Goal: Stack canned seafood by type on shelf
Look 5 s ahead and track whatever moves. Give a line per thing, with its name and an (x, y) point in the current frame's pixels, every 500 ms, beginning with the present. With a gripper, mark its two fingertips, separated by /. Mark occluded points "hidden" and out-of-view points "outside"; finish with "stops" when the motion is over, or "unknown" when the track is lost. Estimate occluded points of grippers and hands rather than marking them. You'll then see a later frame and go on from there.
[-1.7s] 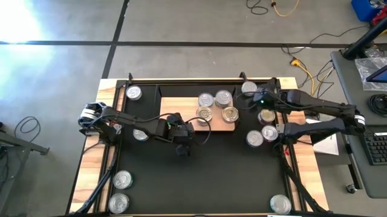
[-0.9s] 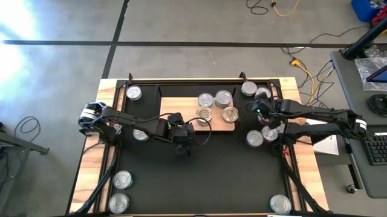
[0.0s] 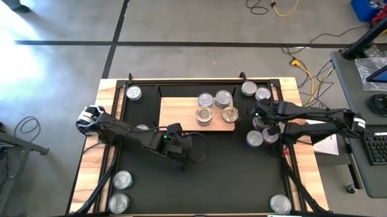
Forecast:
gold-lidded can with colorful label: (260, 123) (255, 137) (248, 151) (227, 164) (205, 172) (207, 172) (207, 172) (207, 172) hidden hidden hidden
silver can with blue label: (255, 139) (250, 152) (246, 166) (243, 177) stops
left gripper: (190, 140)/(184, 154) (181, 151)/(173, 166) (172, 160)/(161, 174) (164, 164)/(151, 178) (161, 170)/(148, 184) (174, 177)/(160, 192) (175, 180)/(162, 194) (176, 183)/(163, 197) (176, 183)/(163, 197) (178, 179)/(185, 198) (172, 172)/(180, 192)
right gripper: (253, 116)/(261, 131) (249, 130)/(257, 144) (242, 144)/(250, 158) (221, 157)/(230, 172) (200, 163)/(209, 180) (211, 163)/(216, 181) (206, 162)/(212, 181) (200, 160)/(209, 180) stops

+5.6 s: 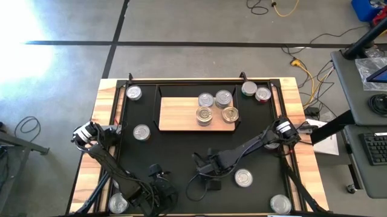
gold-lidded can with colorful label: hidden hidden hidden hidden (190, 160) (194, 161) (197, 171) (191, 161) (188, 160) (188, 162) (183, 171)
left gripper: (170, 172)/(178, 192) (168, 168)/(177, 187) (167, 165)/(175, 184) (167, 165)/(175, 185) (169, 166)/(178, 187) (175, 172)/(184, 191) (177, 172)/(187, 192) (179, 166)/(189, 186) (180, 157)/(191, 177) (180, 162)/(188, 174) (179, 168)/(187, 176)
right gripper: (197, 159)/(206, 176) (199, 159)/(208, 176) (200, 159)/(209, 175) (194, 157)/(201, 173) (190, 155)/(192, 167) (191, 161)/(196, 161) (193, 170)/(198, 172) (188, 161)/(193, 163) (184, 161)/(190, 162) (187, 160)/(191, 163) (200, 157)/(195, 169)

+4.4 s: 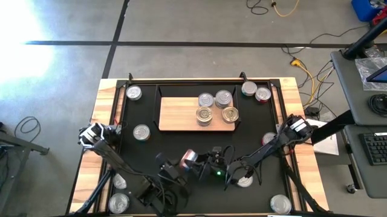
gold-lidded can with colorful label: (189, 160) (184, 169) (187, 170) (194, 169) (196, 169) (198, 170) (200, 171) (201, 171) (203, 173) (201, 176) (201, 176)
left gripper: (180, 161)/(189, 173) (179, 167)/(187, 176) (183, 166)/(192, 176) (188, 165)/(197, 176) (189, 166)/(199, 178) (188, 168)/(198, 181) (188, 168)/(196, 183) (189, 165)/(191, 182) (194, 167)/(194, 183) (187, 173)/(187, 189) (189, 172)/(188, 188)
right gripper: (185, 161)/(190, 162) (197, 157)/(194, 168) (206, 159)/(200, 174) (206, 160)/(205, 176) (204, 158)/(206, 176) (203, 157)/(206, 177) (204, 158)/(206, 178) (208, 162)/(207, 180) (209, 158)/(209, 179) (209, 156)/(211, 178) (210, 161)/(212, 182)

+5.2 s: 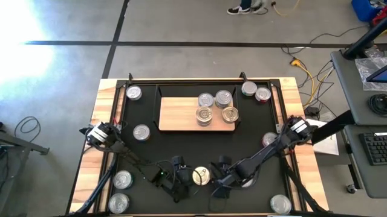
left gripper: (192, 169)/(191, 186) (193, 169)/(191, 186) (193, 169)/(192, 186) (193, 169)/(192, 186) (195, 165)/(192, 182) (198, 161)/(194, 177) (198, 158)/(192, 173) (200, 162)/(193, 175) (203, 166)/(194, 176) stops
right gripper: (210, 163)/(212, 183) (213, 166)/(213, 185) (215, 168)/(213, 186) (216, 171)/(212, 189) (212, 175)/(204, 191) (214, 171)/(203, 186) (214, 173)/(203, 188) (212, 172)/(200, 187) (209, 172)/(198, 185) stops

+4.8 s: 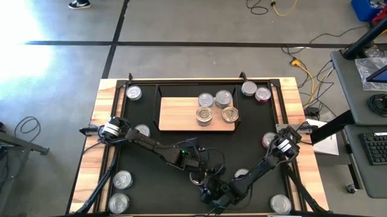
gold-lidded can with colorful label: (198, 177) (198, 176) (198, 175) (199, 181) (200, 181) (204, 176) (207, 172) (215, 159) (242, 116) (264, 98) (258, 106)
left gripper: (203, 168)/(193, 177) (201, 167)/(192, 178) (198, 167)/(190, 180) (201, 175)/(194, 184) (202, 175)/(195, 184) (197, 167)/(191, 179) (193, 159)/(187, 173) (189, 153)/(184, 169) (187, 154)/(182, 169) (186, 159)/(179, 174) (185, 160)/(178, 176)
right gripper: (207, 172)/(195, 185) (207, 171)/(196, 185) (207, 170)/(196, 184) (207, 175)/(196, 189) (208, 175)/(197, 189) (211, 170)/(201, 185) (215, 165)/(205, 181) (223, 153)/(214, 169) (250, 112)/(240, 127) (272, 95)/(261, 108) (265, 102)/(254, 116)

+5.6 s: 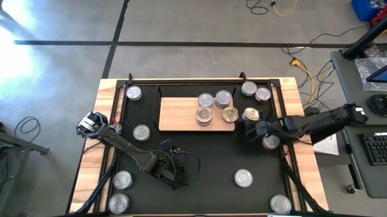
gold-lidded can with colorful label: (250, 116) (248, 113) (246, 110) (241, 112) (239, 115) (247, 117) (249, 122) (233, 138) (222, 144) (221, 133) (220, 123)
gold pull-tab can: (230, 115) (230, 115) (230, 115) (226, 118) (223, 120) stops
left gripper: (184, 162)/(177, 177) (184, 163)/(177, 178) (183, 163)/(176, 178) (183, 164)/(175, 179) (183, 164)/(175, 179) (184, 161)/(177, 176) (187, 150)/(183, 166) (187, 143)/(182, 159) (188, 135)/(183, 151) (194, 126)/(190, 143) (199, 117)/(196, 134)
right gripper: (257, 112)/(247, 125) (253, 107)/(247, 122) (249, 103)/(247, 119) (244, 105)/(242, 121) (242, 107)/(241, 124) (249, 109)/(249, 126) (252, 114)/(251, 130) (237, 130)/(235, 147) (227, 136)/(224, 152) (223, 125)/(222, 142) (220, 115)/(220, 131)

